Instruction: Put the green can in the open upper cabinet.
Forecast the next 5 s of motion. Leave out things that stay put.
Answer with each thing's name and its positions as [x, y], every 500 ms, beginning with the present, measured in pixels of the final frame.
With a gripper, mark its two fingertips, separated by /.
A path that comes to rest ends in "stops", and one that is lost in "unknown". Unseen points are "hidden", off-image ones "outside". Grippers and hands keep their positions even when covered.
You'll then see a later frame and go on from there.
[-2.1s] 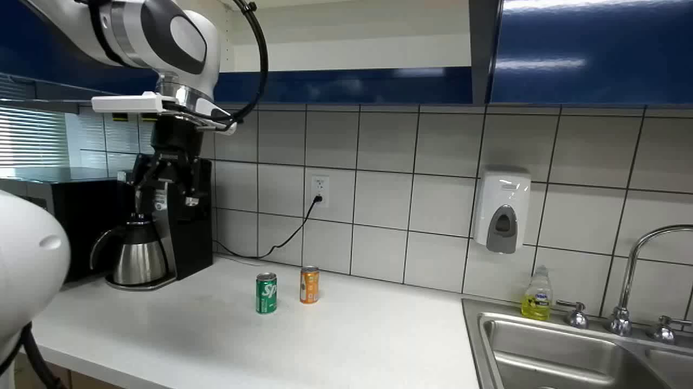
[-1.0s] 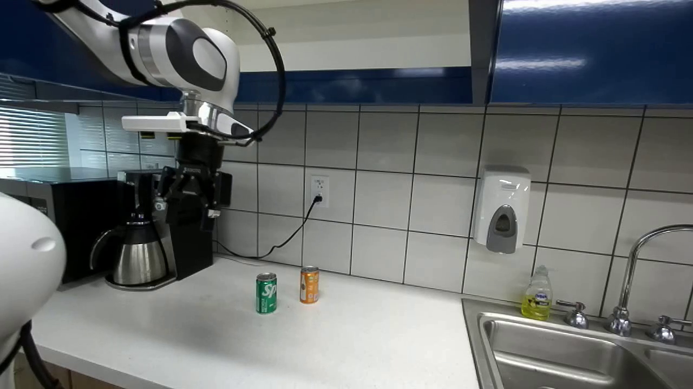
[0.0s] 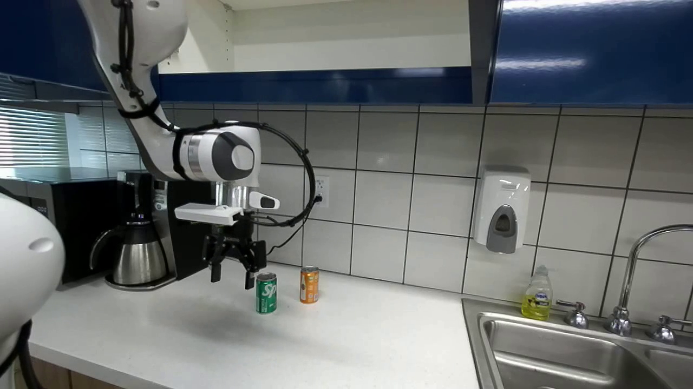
green soda can: [266, 293] [266, 293] [266, 293] [266, 293] [266, 293] [266, 293] [265, 292] [265, 294] [261, 297] [253, 288] [244, 270]
gripper: [250, 287]/[217, 282] [256, 300]/[225, 293] [262, 305]/[232, 299] [269, 302]/[240, 298] [274, 293]/[246, 290] [276, 292]/[248, 290] [274, 292]/[256, 290] [275, 292]/[257, 291] [273, 298]/[255, 296] [266, 289]/[247, 288] [256, 270]/[236, 269]

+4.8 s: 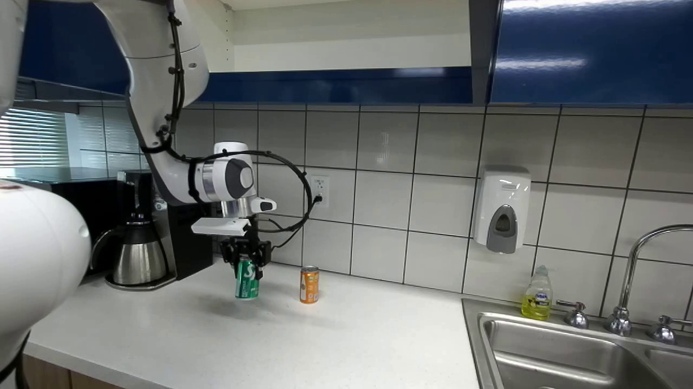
green soda can: [247, 278] [239, 258] [232, 239] [223, 217] [214, 185] [208, 149] [208, 115] [207, 83] [206, 63] [207, 48] [209, 41]
gripper: [259, 278]/[240, 277] [252, 261]/[232, 260] [245, 242]/[224, 242] [237, 218]/[216, 218] [227, 186]/[205, 187] [222, 150]/[200, 151] [222, 117]/[201, 118] [222, 84]/[201, 86] [221, 62]/[200, 64] [220, 47]/[200, 48] [222, 39]/[203, 40]

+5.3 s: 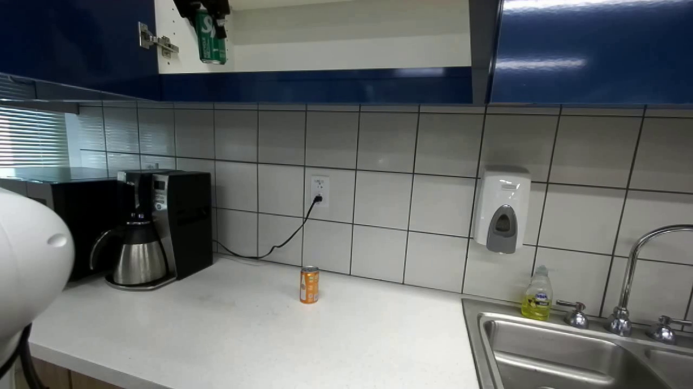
green soda can: [210, 37] [216, 33] [225, 36] [234, 43] [238, 48] stops
gripper: [224, 38]/[205, 39] [228, 32]/[210, 33] [238, 37]/[221, 38] [245, 45]/[230, 47] [249, 50]/[233, 51] [250, 51]/[235, 53] [253, 49]/[232, 52] [252, 47]/[231, 49] [250, 42]/[229, 44] [247, 33]/[225, 35] [238, 28]/[216, 30]

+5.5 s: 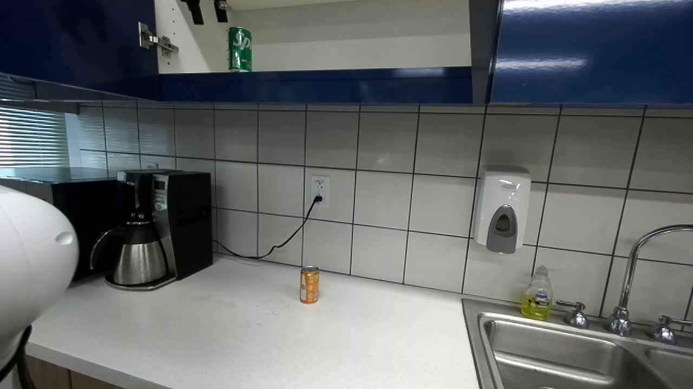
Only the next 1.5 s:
gripper: [225, 23]/[201, 25] [216, 31]/[190, 35] [202, 52]/[173, 56] [193, 81]/[161, 84]

